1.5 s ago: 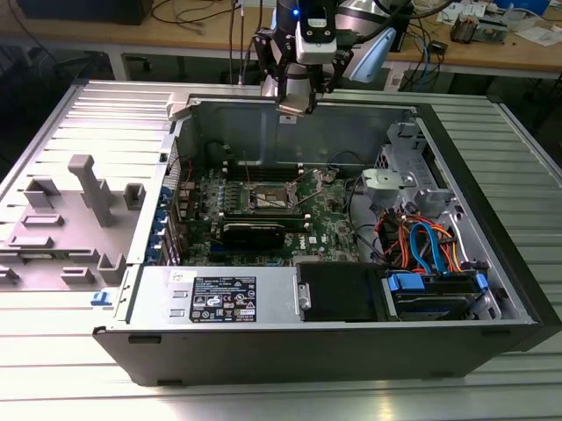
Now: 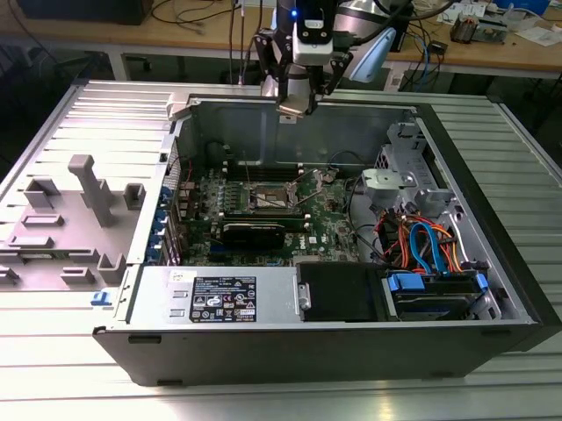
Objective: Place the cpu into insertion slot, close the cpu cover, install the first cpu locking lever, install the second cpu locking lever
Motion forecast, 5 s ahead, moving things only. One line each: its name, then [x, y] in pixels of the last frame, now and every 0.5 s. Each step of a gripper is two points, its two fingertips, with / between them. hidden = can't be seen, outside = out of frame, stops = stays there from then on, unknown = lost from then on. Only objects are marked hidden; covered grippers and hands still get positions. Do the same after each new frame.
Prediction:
silver CPU chip: [295, 106] [295, 108] [295, 109] [296, 110] [296, 110] [296, 111] [296, 112] [296, 113] [295, 115] stops
gripper: [310, 111]/[284, 102] [310, 113]/[285, 104] [310, 115]/[285, 105] [310, 116]/[286, 105] [310, 116]/[286, 105] [310, 116]/[286, 105] [310, 117]/[286, 106] [309, 119]/[287, 108] [307, 124]/[285, 112] stops

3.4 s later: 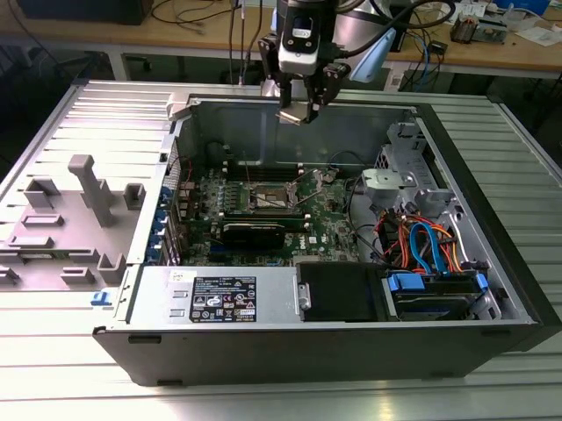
gripper: [309, 119]/[287, 107] [308, 123]/[285, 111] [307, 127]/[286, 114] [307, 127]/[286, 114] [307, 127]/[286, 114] [306, 129]/[287, 115] stops

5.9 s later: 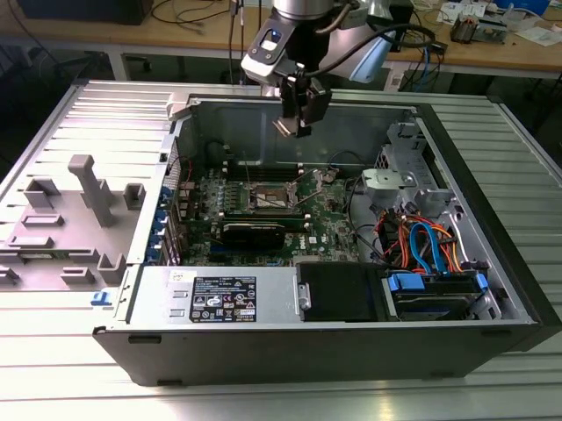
silver CPU chip: [292, 125] [292, 128] [291, 128] [289, 129] [288, 132] [287, 135] [286, 138] [284, 141] [283, 145] [281, 148] [280, 151]
gripper: [302, 135]/[289, 119] [300, 138]/[290, 121] [300, 138]/[291, 121] [297, 138]/[288, 121] [295, 142]/[289, 124] [292, 145]/[287, 127] [290, 147]/[286, 129] [288, 150]/[286, 133] [284, 153]/[282, 135] [281, 155]/[280, 137] [278, 158]/[277, 140]

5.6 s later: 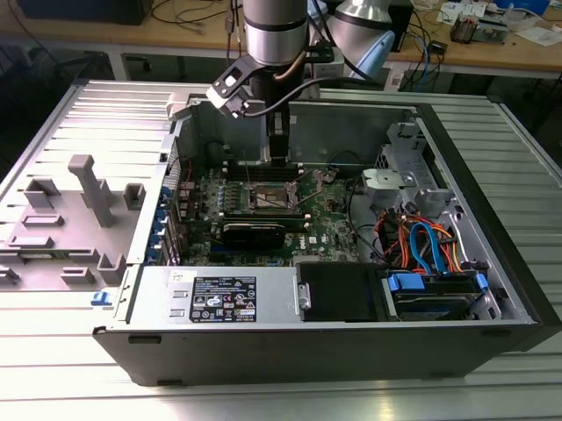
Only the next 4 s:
silver CPU chip: [278, 155] [277, 158] [277, 160] [277, 161] [277, 161] [276, 165] [275, 171] [272, 180] [271, 186]
gripper: [278, 165]/[277, 147] [278, 170]/[277, 151] [278, 172]/[277, 153] [278, 172]/[277, 154] [278, 172]/[277, 154] [278, 172]/[277, 154] [276, 181]/[275, 163] [273, 190]/[272, 172] [273, 196]/[272, 178]

